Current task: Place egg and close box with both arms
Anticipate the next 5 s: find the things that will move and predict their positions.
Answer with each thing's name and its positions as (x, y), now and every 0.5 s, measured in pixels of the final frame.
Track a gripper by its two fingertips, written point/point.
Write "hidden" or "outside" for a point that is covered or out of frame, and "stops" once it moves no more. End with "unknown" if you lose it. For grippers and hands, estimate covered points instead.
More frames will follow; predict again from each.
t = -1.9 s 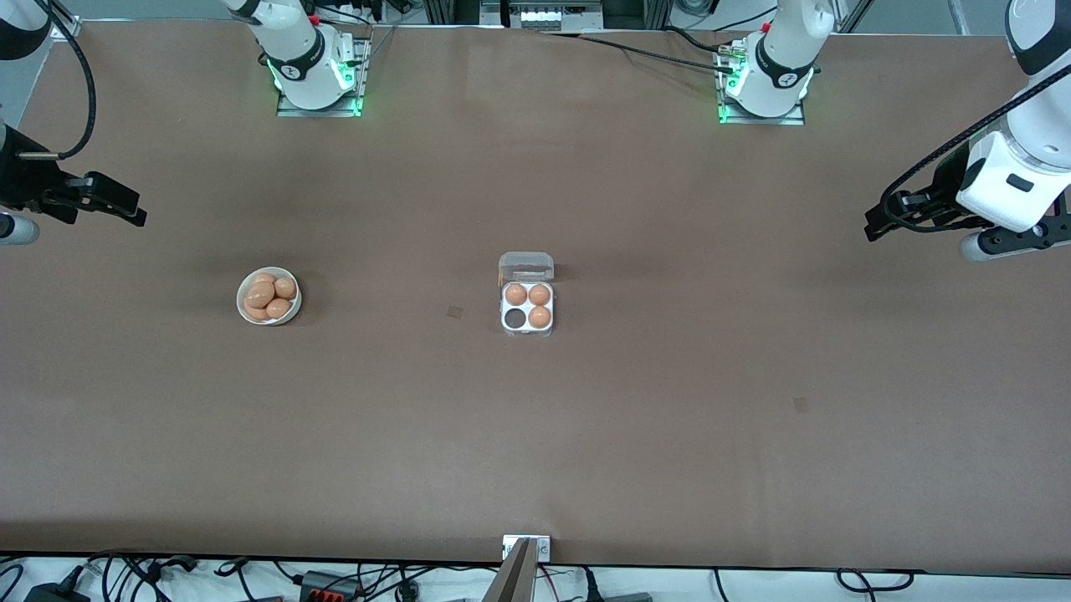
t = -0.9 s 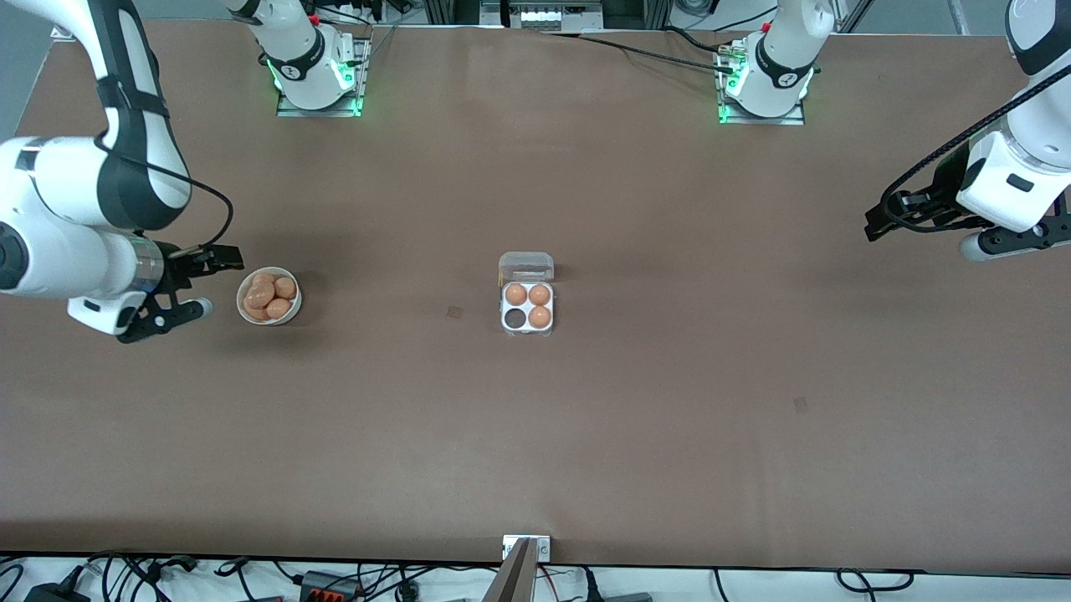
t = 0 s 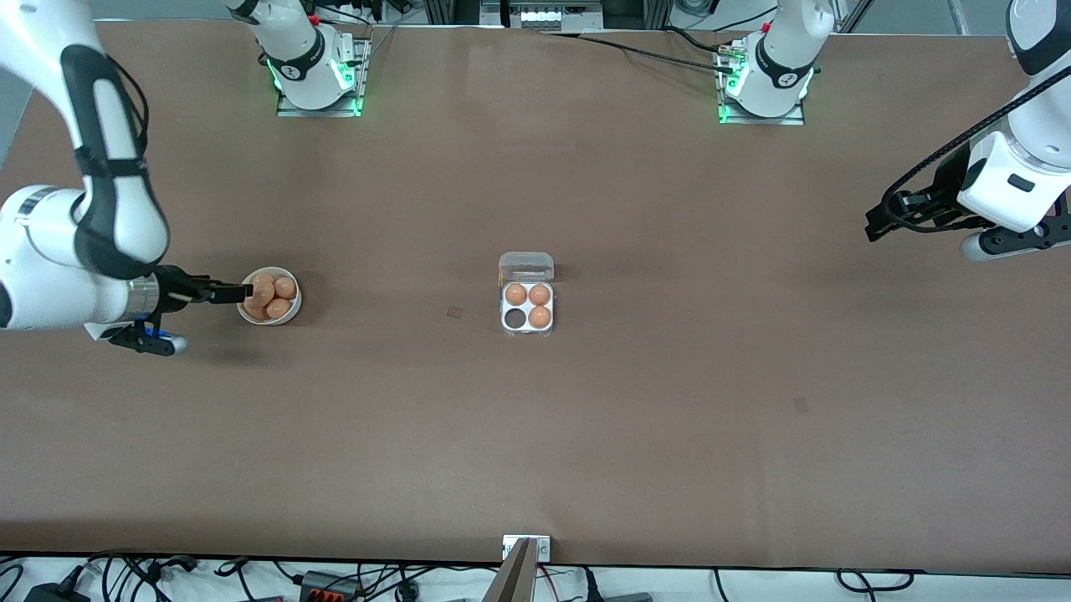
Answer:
brown egg: (259, 294) (261, 293) (261, 293) (261, 293) (261, 293) (251, 294) (243, 302) (335, 334) (432, 334) (498, 327) (508, 323)
robot's right gripper: (211, 281)/(251, 290) (238, 286)/(264, 302) (241, 286)/(265, 304) (245, 285)/(265, 302) (251, 286)/(267, 300) (255, 290)/(266, 299) (220, 304)/(237, 310) (317, 336)/(341, 332) (419, 335)/(444, 332) (485, 324)/(508, 324) (500, 323)/(523, 323)

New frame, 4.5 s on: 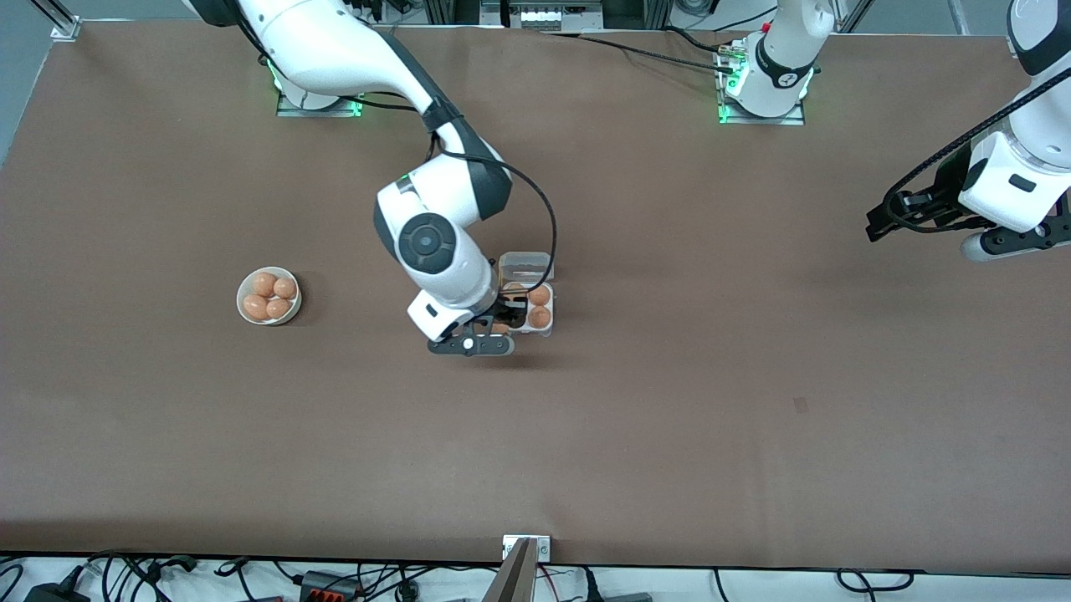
robot's left gripper: (872, 236)/(933, 223) (872, 236)/(933, 223) (872, 236)/(933, 223) (872, 236)/(933, 223) (872, 236)/(933, 223) (872, 236)/(933, 223) (872, 236)/(933, 223) (867, 238)/(924, 227) (882, 235)/(896, 232) (861, 221)/(862, 221) (719, 204)/(719, 203)
robot's right gripper: (486, 323)/(510, 323) (501, 322)/(524, 322) (502, 320)/(524, 320) (504, 317)/(526, 317) (496, 318)/(527, 318) (473, 321)/(521, 322) (377, 321)/(435, 326) (246, 333)/(307, 342) (126, 314)/(187, 330) (25, 276)/(94, 283) (51, 242)/(116, 247)

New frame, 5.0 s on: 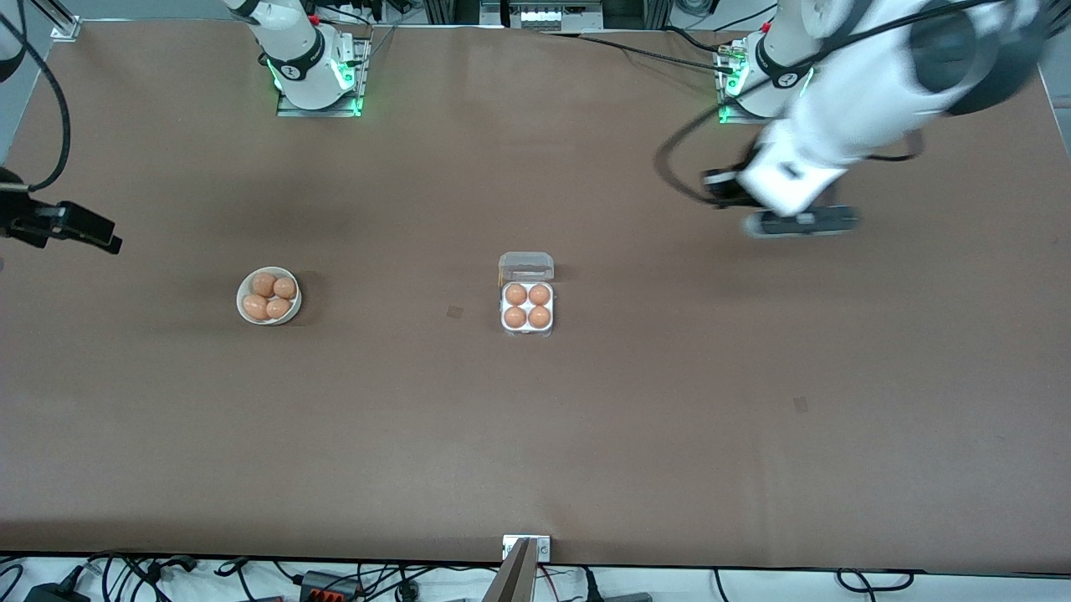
clear plastic egg box lid: (525, 266) (525, 266) (525, 266) (525, 266) (525, 270) (525, 275) (526, 279) (527, 284) (527, 300) stops
robot's left gripper: (719, 204)/(719, 203) (575, 225)/(575, 225) (542, 251)/(543, 251) (540, 249)/(540, 249) (537, 256)/(538, 256) (542, 248)/(542, 248) (533, 238)/(533, 238) (533, 236)/(533, 236) (541, 266)/(542, 266) (551, 293)/(551, 293) (637, 272)/(638, 272)
robot's right gripper: (51, 242)/(116, 247) (65, 227)/(130, 232) (63, 226)/(129, 228) (63, 226)/(129, 228) (75, 228)/(140, 228) stops

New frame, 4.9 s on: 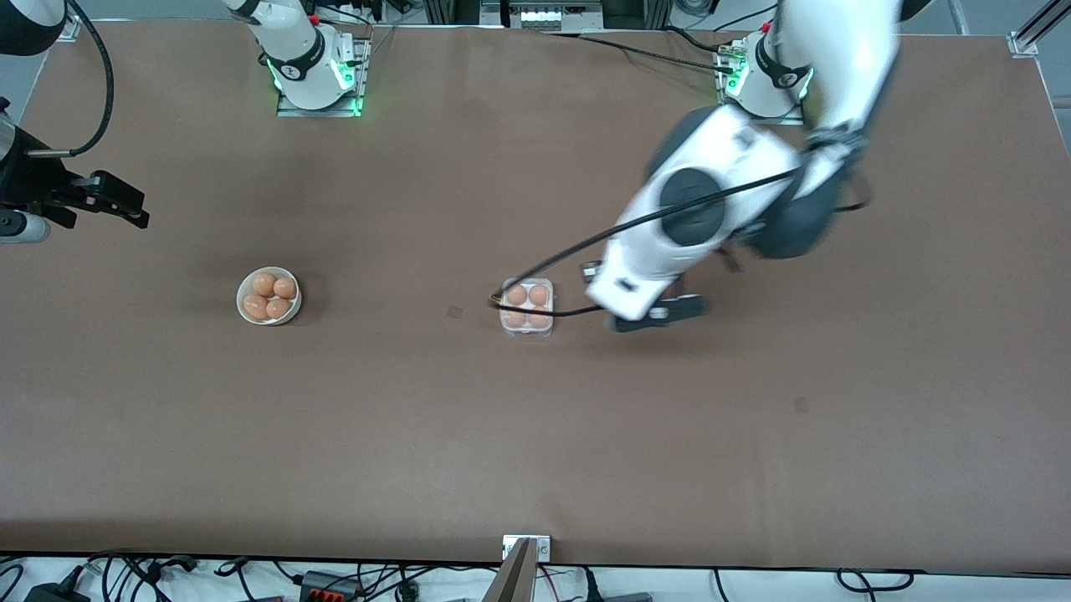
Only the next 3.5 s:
robot's left gripper: (615, 274)/(615, 274) (788, 288)/(789, 287) (899, 294)/(900, 293) (884, 275)/(885, 274) (872, 273)/(902, 263) (875, 276)/(937, 261) (901, 244)/(959, 232) (897, 238)/(959, 228)

